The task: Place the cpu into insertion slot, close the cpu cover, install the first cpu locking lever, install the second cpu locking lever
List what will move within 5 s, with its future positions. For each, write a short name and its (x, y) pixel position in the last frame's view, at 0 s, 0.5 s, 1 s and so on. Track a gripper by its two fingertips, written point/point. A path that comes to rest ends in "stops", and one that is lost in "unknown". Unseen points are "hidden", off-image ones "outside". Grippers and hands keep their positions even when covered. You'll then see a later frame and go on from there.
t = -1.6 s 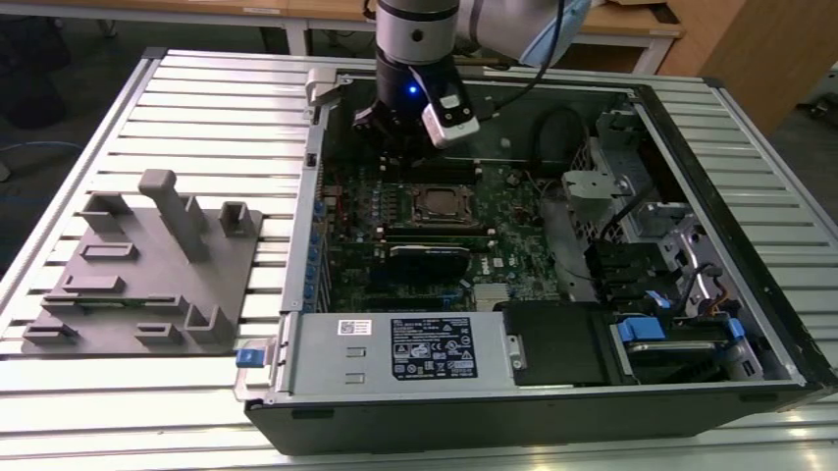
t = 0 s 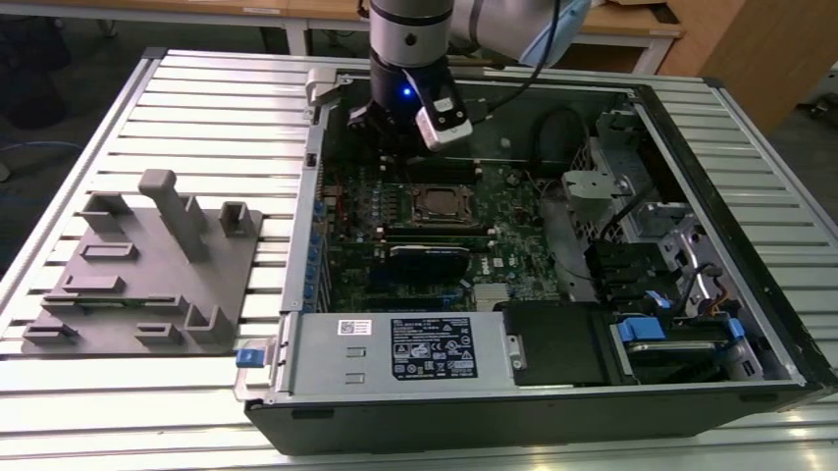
gripper: (402, 183)/(402, 183) (400, 180)/(400, 180) (395, 177)/(395, 177) (393, 174)/(393, 174) (392, 171)/(392, 171) (391, 168)/(391, 168) (390, 166)/(390, 166) (390, 162)/(390, 162) (391, 162)/(391, 162) (400, 162)/(400, 162) (411, 162)/(411, 162)

